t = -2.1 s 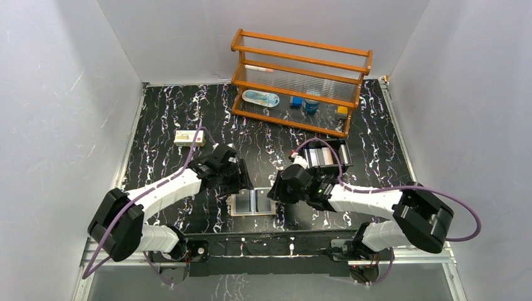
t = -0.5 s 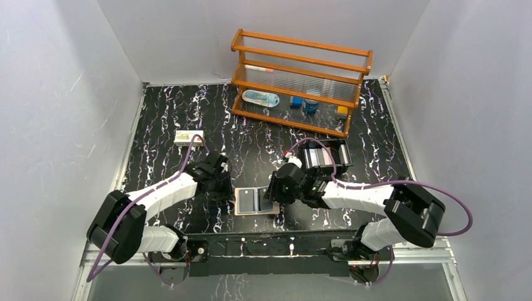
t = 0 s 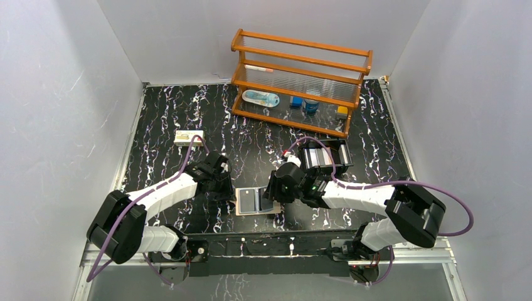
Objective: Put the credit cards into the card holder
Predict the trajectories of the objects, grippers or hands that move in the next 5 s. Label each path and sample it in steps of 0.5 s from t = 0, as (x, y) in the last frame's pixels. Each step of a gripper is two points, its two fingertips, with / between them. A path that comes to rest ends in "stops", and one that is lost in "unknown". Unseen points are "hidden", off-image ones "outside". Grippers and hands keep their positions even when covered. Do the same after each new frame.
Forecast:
robot's left gripper: (234, 199)/(236, 199) (235, 199)/(236, 199) (235, 199)/(236, 199) (235, 199)/(236, 199) (237, 200)/(242, 199) (237, 193)/(247, 190) (244, 186)/(255, 185) (239, 179)/(250, 181) (236, 184)/(247, 186) stops
robot's right gripper: (263, 196)/(273, 197) (265, 194)/(274, 195) (266, 194)/(274, 195) (264, 194)/(271, 194) (248, 196)/(256, 196) (268, 179)/(280, 178) (322, 143)/(332, 143) (325, 149)/(338, 151) (322, 151)/(331, 153) (324, 150)/(326, 150) (321, 150)/(330, 152)

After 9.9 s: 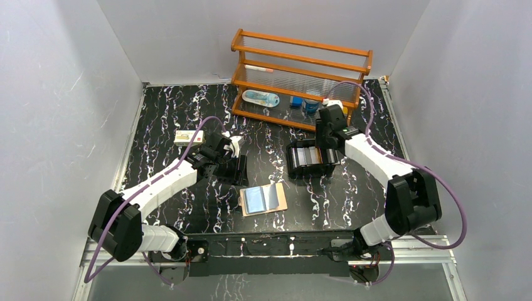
robot's right gripper: (320, 143)/(330, 143) (325, 148)/(341, 145) (328, 151)/(340, 148) (331, 150)/(339, 148) (335, 146)/(337, 146) (327, 148)/(332, 147) (321, 148)/(326, 147) (325, 148)/(330, 147) stops

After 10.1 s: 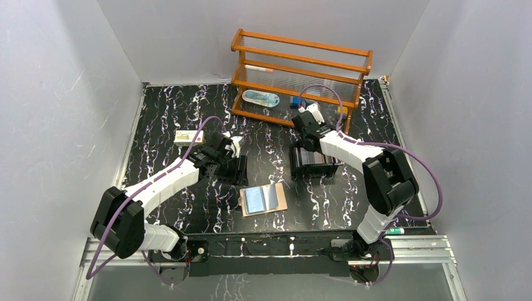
black box of cards: (314, 159) (314, 159) (314, 159) (312, 158) (310, 158) (302, 160) (302, 160) (302, 160) (304, 160) stops
robot's left gripper: (237, 183)/(248, 185) (237, 183)/(248, 185) (245, 176)/(255, 176) (258, 165)/(267, 164) (264, 157)/(273, 156) (265, 158)/(273, 157) (265, 165)/(273, 163) (266, 165)/(274, 163) (273, 163)/(281, 161) stops
robot's right gripper: (332, 141)/(332, 141) (319, 144)/(325, 142) (316, 146)/(327, 145) (315, 146)/(322, 146) (318, 146)/(318, 146) (316, 147)/(316, 147) (314, 148)/(315, 148) (314, 149)/(314, 149) (295, 153)/(309, 151) (305, 154)/(313, 153) (315, 152)/(322, 151)

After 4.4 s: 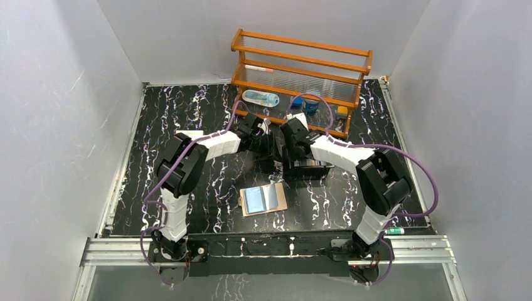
black box of cards: (306, 160) (308, 160) (310, 160) (312, 159) (314, 159) (316, 159) stops
grey credit card with black stripe: hidden hidden hidden hidden (309, 156) (311, 156) (312, 155) (291, 162) (270, 182) (269, 192) (271, 194)
robot's left gripper: (275, 163)/(282, 161) (274, 163)/(282, 161) (274, 163)/(282, 161) (274, 163)/(282, 161) (274, 163)/(282, 161) (274, 163)/(281, 161) (274, 164)/(281, 161) (265, 166)/(274, 164) (243, 188)/(249, 187) (237, 197)/(245, 196) (236, 200)/(237, 200)
robot's right gripper: (297, 156)/(309, 153) (311, 153)/(317, 152) (324, 147)/(331, 146) (320, 149)/(330, 147) (318, 150)/(330, 148) (323, 151)/(329, 150) (325, 147)/(325, 147) (314, 140)/(314, 140) (284, 161)/(284, 161) (268, 179)/(268, 179) (270, 185)/(270, 185)

